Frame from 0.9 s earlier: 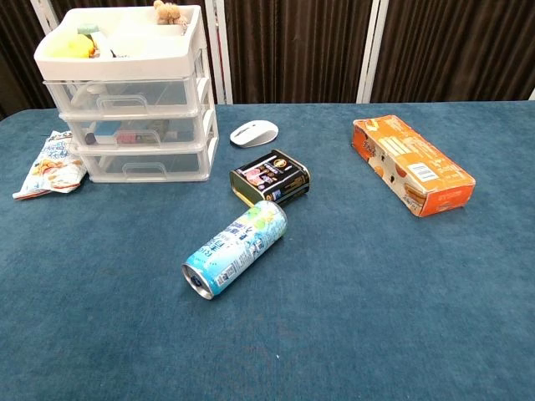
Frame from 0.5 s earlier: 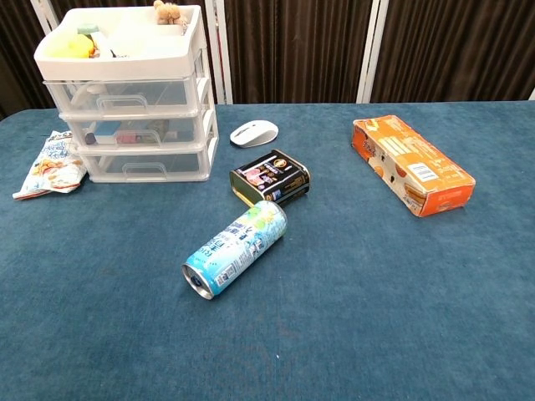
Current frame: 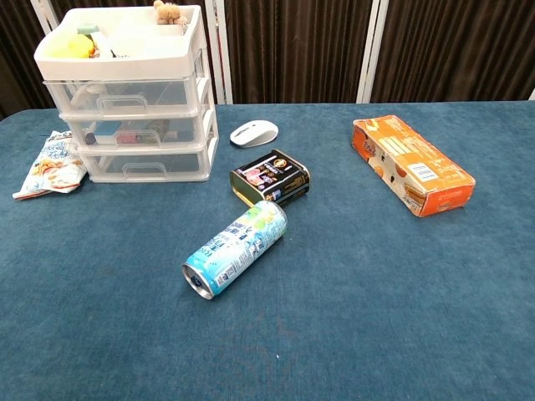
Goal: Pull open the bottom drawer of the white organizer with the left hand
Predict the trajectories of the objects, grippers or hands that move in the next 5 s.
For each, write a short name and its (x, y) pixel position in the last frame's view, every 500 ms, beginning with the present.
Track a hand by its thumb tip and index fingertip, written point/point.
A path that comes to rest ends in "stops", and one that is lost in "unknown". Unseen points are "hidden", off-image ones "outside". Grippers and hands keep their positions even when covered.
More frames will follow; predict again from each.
clear plastic bottom drawer: (148, 155) (148, 155) (148, 155) (148, 155) (148, 155) (148, 155) (148, 155) (150, 154) (151, 160) (150, 165) (150, 166)
left robot hand: outside outside (18, 176)/(40, 161) (93, 171)/(112, 164) (123, 178)/(138, 173) (141, 179)/(157, 176) (150, 177)/(166, 174) (155, 177)/(171, 174) (156, 186)/(173, 183) (146, 199)/(164, 193) (131, 188)/(151, 175)

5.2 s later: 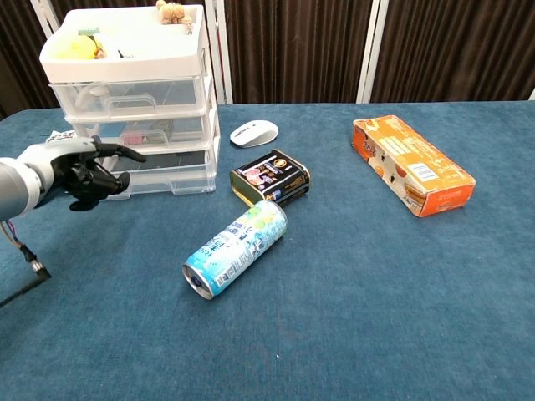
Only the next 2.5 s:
clear plastic bottom drawer: (150, 166) (150, 166) (150, 178) (150, 192) stops
white marker with blue cap: hidden hidden hidden (144, 191) (142, 205) (141, 208)
left robot hand: (125, 177)/(145, 160) (125, 185)/(140, 177) (130, 198)/(147, 190) (117, 214)/(135, 189) (107, 228)/(121, 162) outside

